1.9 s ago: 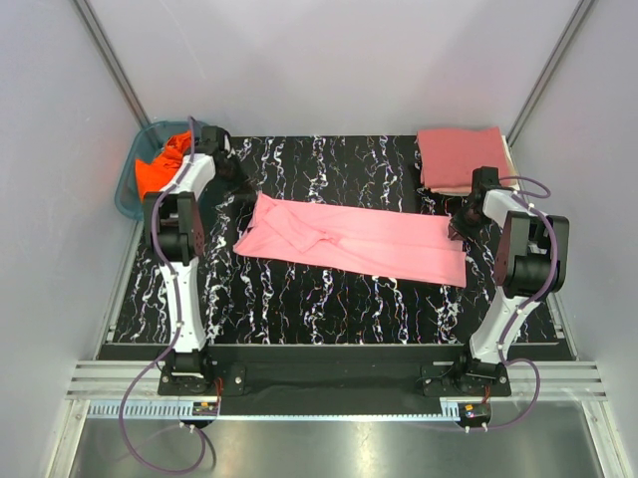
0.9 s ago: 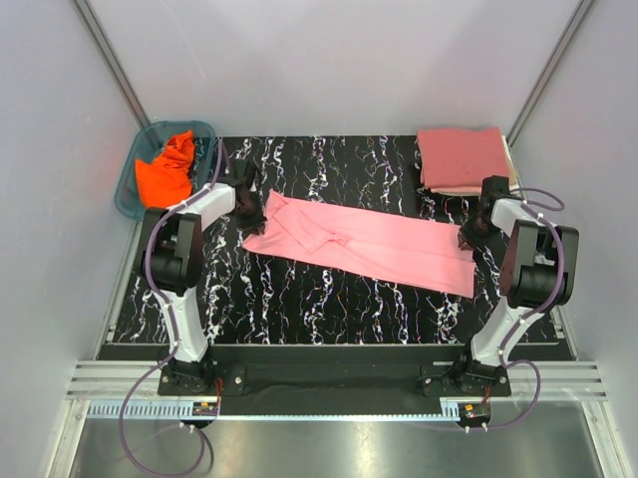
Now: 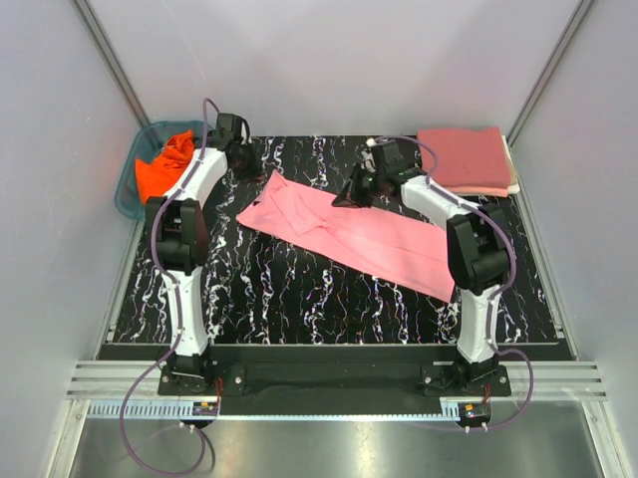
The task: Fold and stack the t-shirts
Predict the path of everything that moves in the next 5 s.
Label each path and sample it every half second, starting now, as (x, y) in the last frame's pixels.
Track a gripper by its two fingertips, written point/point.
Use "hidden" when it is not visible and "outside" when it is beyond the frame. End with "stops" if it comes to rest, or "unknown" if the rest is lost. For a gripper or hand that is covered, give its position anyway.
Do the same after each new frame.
pink t-shirt: (352, 235) (353, 235) (354, 234) (352, 230) (352, 229) (351, 225) (351, 218) (351, 218) (351, 218) (338, 241) (328, 257)
robot's left gripper: (262, 181)/(266, 179) (283, 194)/(287, 193) (279, 186)/(283, 184) (267, 179)/(273, 177) (277, 203)/(281, 202) (275, 185)/(278, 184) (288, 187)/(298, 183) (347, 239)/(354, 237) (377, 251)/(384, 249) (359, 271)/(367, 269) (296, 283)/(307, 281)
robot's right gripper: (334, 204)/(334, 204) (316, 222)/(316, 222) (326, 217)/(327, 218) (352, 190)/(355, 192) (369, 210)/(371, 211) (374, 199)/(377, 201) (398, 192)/(401, 194) (426, 193)/(429, 196) (431, 199)/(435, 201) (429, 206)/(434, 209) (423, 216)/(427, 219)

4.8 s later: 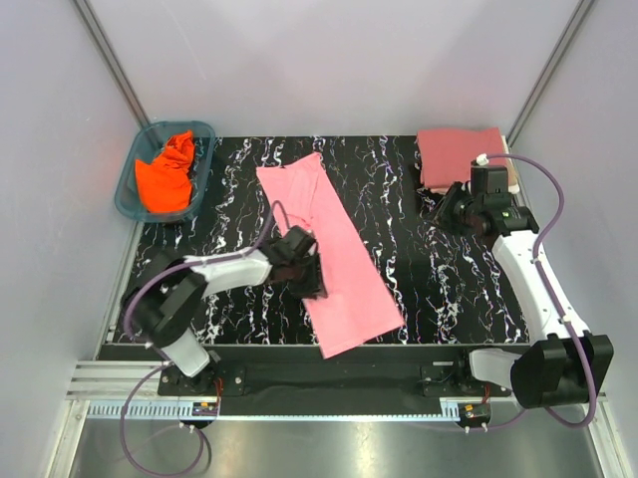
pink t-shirt: (329, 257) (325, 258) (327, 255) (333, 248) (337, 244) (335, 245) (327, 249) (318, 253) stops
robot's left gripper: (316, 295)/(326, 294) (284, 198)/(293, 195) (292, 205)/(301, 203) (321, 187)/(329, 184) (315, 185)/(324, 181) (337, 243)/(347, 242) (335, 293)/(347, 293) (285, 293)/(300, 295) (327, 212)/(340, 212) (332, 227)/(343, 227) (332, 227)/(343, 227)
robot's right gripper: (424, 217)/(429, 220) (420, 215)/(425, 218) (410, 212)/(414, 216) (405, 200)/(409, 203) (402, 200)/(406, 203) (401, 210)/(405, 214) (405, 209)/(411, 214) (377, 193)/(384, 196) (376, 173)/(383, 173) (376, 167)/(379, 167) (384, 162)/(386, 161)

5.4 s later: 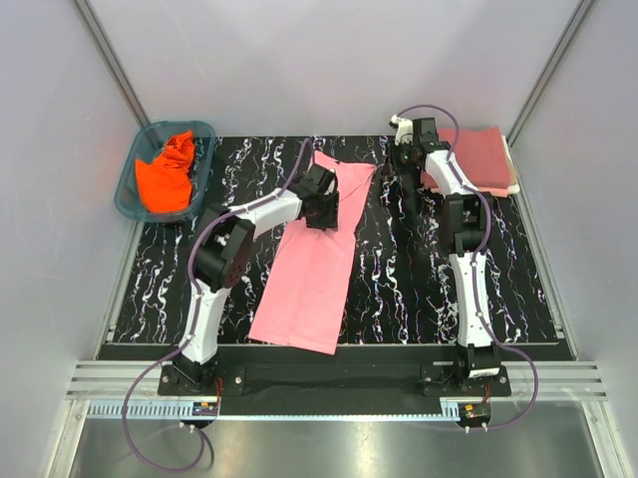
pink t-shirt: (317, 253) (315, 254) (315, 254) (316, 253) (318, 248) (317, 247) (320, 243) (322, 239) (330, 243) stops
robot's left gripper: (325, 227)/(336, 228) (316, 228)/(328, 229) (316, 228)/(327, 229) (320, 228)/(331, 228) (334, 220)/(345, 220) (307, 219)/(321, 218) (263, 269)/(280, 267) (260, 298)/(276, 295) (285, 316)/(292, 315) (280, 310)/(295, 309) (273, 323)/(286, 322)
robot's right gripper: (381, 173)/(389, 171) (373, 165)/(379, 163) (370, 167)/(377, 164) (375, 162)/(379, 161) (381, 154)/(383, 154) (365, 166)/(365, 166) (371, 159)/(371, 159) (371, 153)/(372, 153) (382, 172)/(390, 178) (369, 312)/(381, 319) (363, 327)/(375, 333)

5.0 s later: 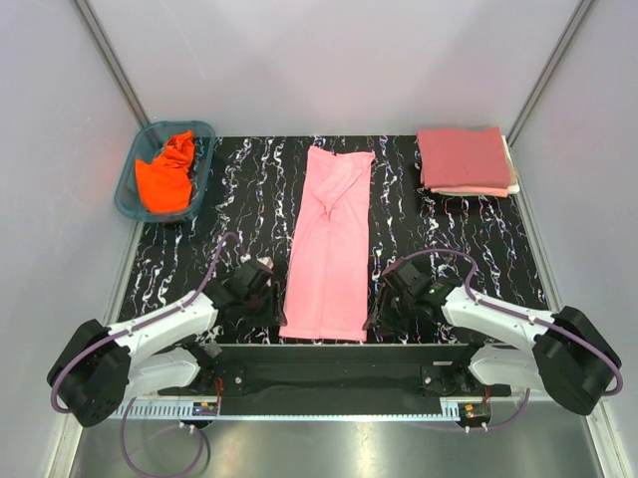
pink t-shirt: (332, 245) (332, 245) (333, 245) (337, 247) (338, 243) (337, 227) (337, 217) (337, 210) (337, 203) stops
robot's left gripper: (273, 323)/(286, 322) (274, 325)/(286, 323) (278, 332)/(286, 330) (292, 334)/(292, 334) (304, 316)/(304, 316) (307, 255)/(307, 255) (307, 209)/(307, 209) (307, 198)/(307, 198) (302, 194)/(308, 191) (303, 190)/(309, 189) (310, 199)/(315, 198)
robot's right gripper: (363, 327)/(375, 333) (362, 332)/(368, 336) (368, 334)/(368, 334) (376, 337)/(376, 337) (378, 319)/(378, 319) (367, 268)/(367, 268) (363, 223)/(363, 223) (368, 200)/(368, 200) (368, 192)/(373, 193) (368, 195)/(370, 195) (367, 202)/(368, 202)

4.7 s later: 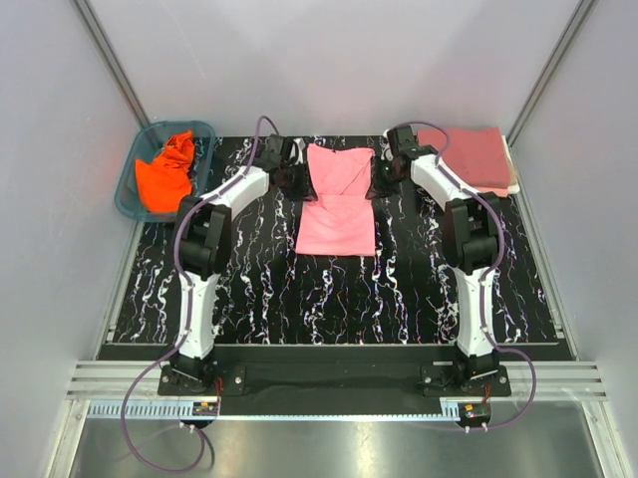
pink t-shirt: (337, 202) (339, 196) (340, 194) (340, 194) (340, 194) (340, 194) (339, 195) (338, 198) (339, 214) (341, 227) (342, 228)
robot's left gripper: (311, 198)/(316, 197) (307, 194)/(312, 192) (305, 193)/(314, 190) (311, 226)/(318, 225) (300, 249)/(308, 247) (293, 237)/(306, 233) (303, 243)/(303, 243) (303, 246)/(303, 246) (299, 273)/(304, 271) (294, 285)/(303, 281) (299, 283)/(306, 280)
robot's right gripper: (366, 197)/(367, 197) (374, 197)/(374, 197) (373, 190)/(378, 192) (372, 218)/(374, 219) (375, 245)/(377, 246) (372, 240)/(381, 245) (370, 247)/(379, 252) (368, 246)/(374, 250) (379, 270)/(379, 270) (378, 283)/(378, 283) (378, 284)/(378, 284)

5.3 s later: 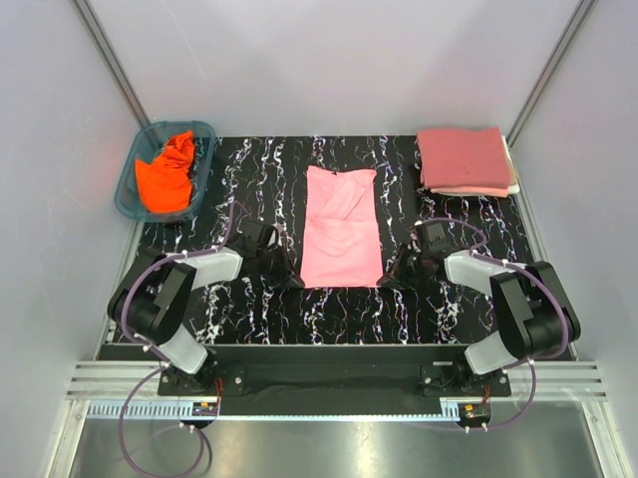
pink t-shirt: (342, 229) (351, 247) (355, 248) (356, 235) (355, 224) stops
robot's left gripper: (304, 284)/(304, 284) (312, 290)/(312, 290) (315, 265)/(315, 265) (320, 201)/(320, 201) (328, 177)/(331, 176) (314, 186)/(320, 185) (333, 192)/(338, 190) (325, 188)/(331, 186) (322, 232)/(329, 230) (316, 230)/(324, 228) (308, 215)/(317, 215)
robot's right gripper: (379, 283)/(379, 283) (393, 278)/(393, 278) (400, 280)/(400, 280) (397, 222)/(397, 222) (393, 201)/(397, 203) (396, 198)/(400, 200) (392, 205)/(393, 207) (395, 193)/(399, 196) (388, 217)/(392, 221) (387, 218)/(397, 226) (385, 212)/(398, 221)

